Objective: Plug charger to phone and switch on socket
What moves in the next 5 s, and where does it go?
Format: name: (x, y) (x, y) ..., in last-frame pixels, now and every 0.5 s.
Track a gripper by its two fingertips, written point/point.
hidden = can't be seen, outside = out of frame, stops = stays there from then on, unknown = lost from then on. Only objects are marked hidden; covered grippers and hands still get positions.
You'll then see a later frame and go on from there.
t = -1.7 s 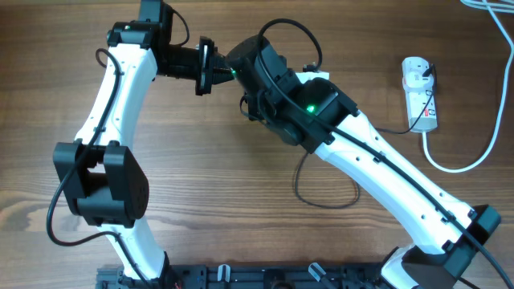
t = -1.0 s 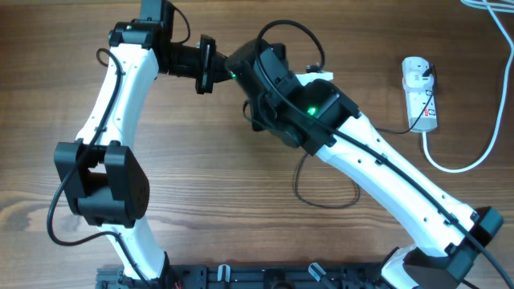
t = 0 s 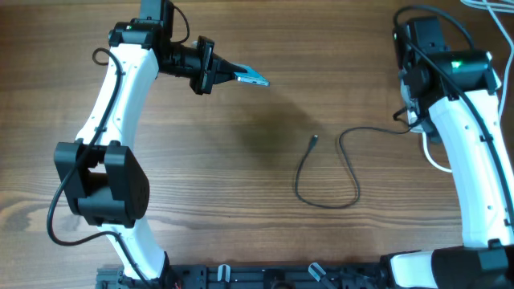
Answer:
blue Galaxy smartphone: (250, 75) (249, 69) (253, 62) (251, 56) (247, 54) (244, 52) (236, 49) (230, 47) stops
robot's left gripper: (245, 74)/(245, 73) (245, 73)/(245, 73) (256, 61)/(256, 61) (254, 58)/(254, 57) (247, 54)/(247, 54) (240, 52)/(240, 51) (235, 50)/(235, 50) (227, 47)/(227, 47) stops
robot's right gripper: (424, 87)/(448, 128) (389, 132)/(413, 167) (379, 130)/(402, 166) (353, 124)/(386, 152) (337, 126)/(370, 146) (315, 134)/(345, 149) (305, 142)/(331, 153) (307, 140)/(327, 149) (306, 145)/(324, 153) (308, 150)/(322, 156) (309, 149)/(320, 155)

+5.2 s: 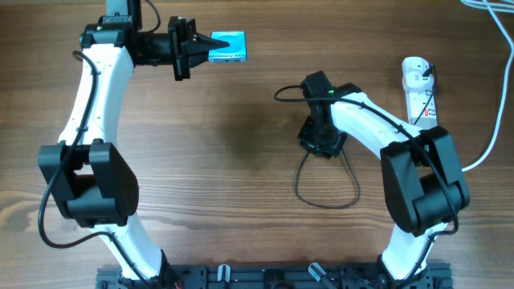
blue Galaxy smartphone: (227, 47) (227, 47) (227, 47) (227, 47) (227, 47) (227, 47) (226, 33) (226, 20) (253, 32) (279, 44) (300, 52)
black charger cable: (347, 159) (347, 159) (347, 159) (347, 159) (347, 159) (346, 158) (347, 155) (347, 151) (346, 151) stops
robot's left gripper: (227, 47)/(227, 47) (227, 47)/(227, 47) (227, 47)/(227, 47) (227, 47)/(227, 47) (227, 47)/(227, 47) (227, 47)/(227, 47) (226, 35)/(226, 35) (225, 24)/(225, 24) (251, 33)/(251, 33) (287, 51)/(287, 51) (300, 55)/(300, 55)
robot's right gripper: (309, 149)/(319, 154) (309, 149)/(318, 153) (310, 148)/(316, 151) (311, 148)/(315, 150) (312, 148)/(313, 149) (311, 147)/(312, 147) (312, 133)/(312, 133) (299, 134)/(299, 134) (298, 137)/(298, 137) (296, 128)/(297, 128) (296, 125)/(296, 125)

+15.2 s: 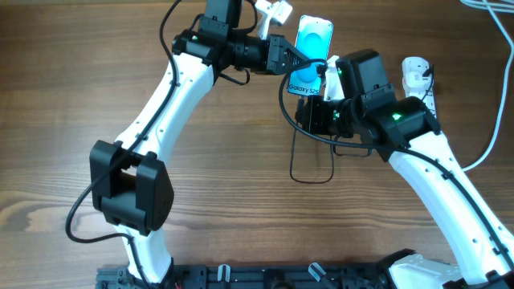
blue Galaxy smartphone: (310, 55) (309, 54) (308, 53) (307, 52) (305, 51) (301, 51) (299, 53) (282, 43) (254, 39) stops
black charger cable: (341, 143) (341, 142) (341, 142) (341, 141) (341, 141) (346, 138) (351, 137) (355, 151) (361, 170) (353, 173) (352, 173)
robot's left gripper: (309, 64)/(309, 64) (308, 63)/(308, 63) (306, 62)/(306, 62) (305, 61)/(305, 61) (304, 61)/(305, 61) (301, 58)/(301, 58) (298, 59)/(298, 59) (282, 48)/(282, 48) (255, 43)/(255, 43) stops
robot's right gripper: (299, 114)/(299, 114) (298, 113)/(299, 113) (298, 111)/(298, 111) (297, 110)/(298, 110) (296, 109)/(297, 109) (295, 104)/(296, 104) (300, 104)/(300, 105) (311, 126)/(311, 126) (315, 167)/(318, 168) (307, 172)/(320, 175) (292, 177)/(302, 178)

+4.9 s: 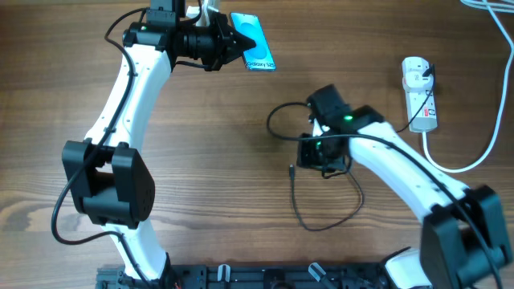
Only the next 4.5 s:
blue Galaxy smartphone: (253, 42) (252, 43) (252, 43) (252, 43) (252, 43) (252, 43) (252, 43) (252, 44) (253, 44) (268, 40)
black charger cable: (352, 173) (352, 173) (352, 173) (352, 173) (352, 173) (352, 173) (352, 173) (352, 173) (348, 171) (335, 160)
robot's left gripper: (253, 46)/(254, 45) (253, 47)/(253, 46) (253, 47)/(253, 47) (253, 47)/(253, 47) (253, 47)/(253, 47) (253, 47)/(253, 47) (253, 47)/(253, 47) (253, 48)/(253, 47) (253, 48)/(253, 47) (265, 42)/(265, 42)
robot's right gripper: (298, 165)/(309, 167) (291, 180)/(300, 180) (286, 182)/(296, 183) (288, 180)/(294, 180) (290, 179)/(293, 179) (292, 180)/(294, 180) (292, 182)/(297, 182) (292, 181)/(295, 181) (291, 182)/(291, 182) (268, 153)/(269, 153)

